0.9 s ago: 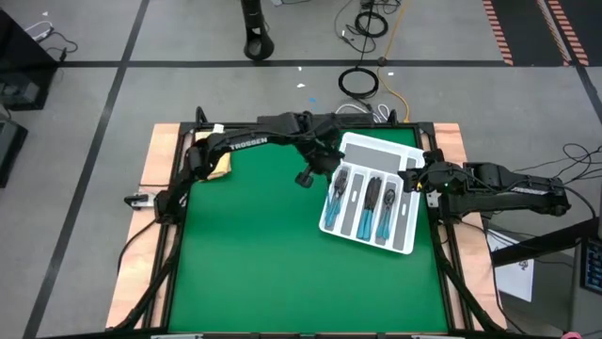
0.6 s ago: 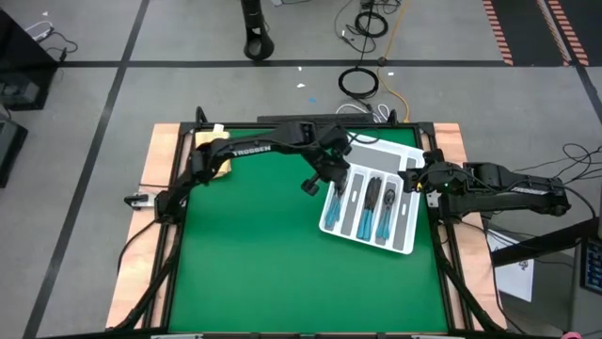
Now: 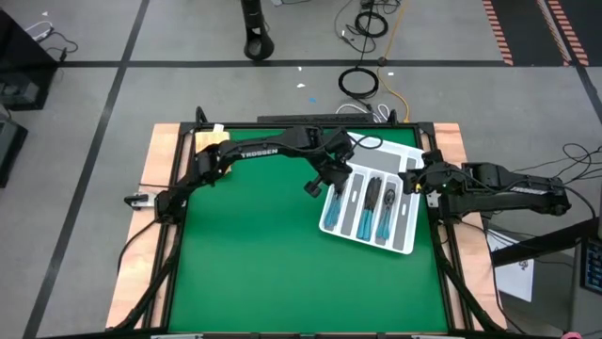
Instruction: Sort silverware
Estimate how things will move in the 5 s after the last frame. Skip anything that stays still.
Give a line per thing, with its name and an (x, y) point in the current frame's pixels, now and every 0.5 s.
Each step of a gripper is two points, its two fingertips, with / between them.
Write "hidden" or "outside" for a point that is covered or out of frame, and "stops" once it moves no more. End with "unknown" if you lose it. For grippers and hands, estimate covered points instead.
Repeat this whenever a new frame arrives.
robot's left gripper: (340, 185)/(340, 185) (344, 177)/(341, 181) (358, 147)/(357, 154) (272, 87)/(274, 94) (217, 120)/(217, 127) (235, 165)/(234, 171) (230, 181)/(228, 186) (235, 187)/(234, 192) (240, 193)/(238, 197) stops
robot's right gripper: (398, 174)/(406, 171) (397, 174)/(405, 171) (394, 171)/(401, 168) (418, 154)/(419, 145) (442, 178)/(438, 165) (421, 188)/(415, 175) (403, 198)/(398, 185) (394, 203)/(390, 190) (383, 209)/(380, 198) stops

